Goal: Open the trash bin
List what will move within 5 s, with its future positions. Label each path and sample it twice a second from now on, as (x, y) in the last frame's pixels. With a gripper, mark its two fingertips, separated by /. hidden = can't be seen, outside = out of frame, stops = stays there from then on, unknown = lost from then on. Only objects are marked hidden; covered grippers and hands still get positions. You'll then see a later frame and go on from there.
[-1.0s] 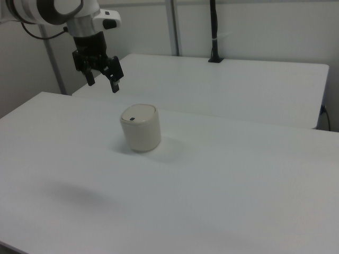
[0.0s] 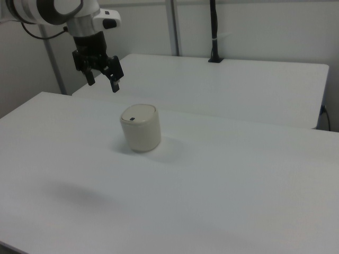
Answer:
cream trash bin lid: (139, 113) (139, 113) (139, 113) (139, 113) (139, 113) (139, 113) (139, 111) (140, 108) (141, 102) (142, 95) (142, 95)
gripper: (116, 91)/(94, 85) (117, 90)/(93, 86) (117, 94)/(105, 92) (118, 93)/(117, 93) (123, 100)/(122, 99) (130, 108)/(129, 108) (135, 117)/(135, 117) (136, 116)/(135, 116) (130, 106)/(127, 105) (121, 102)/(108, 95) (106, 99)/(91, 90)

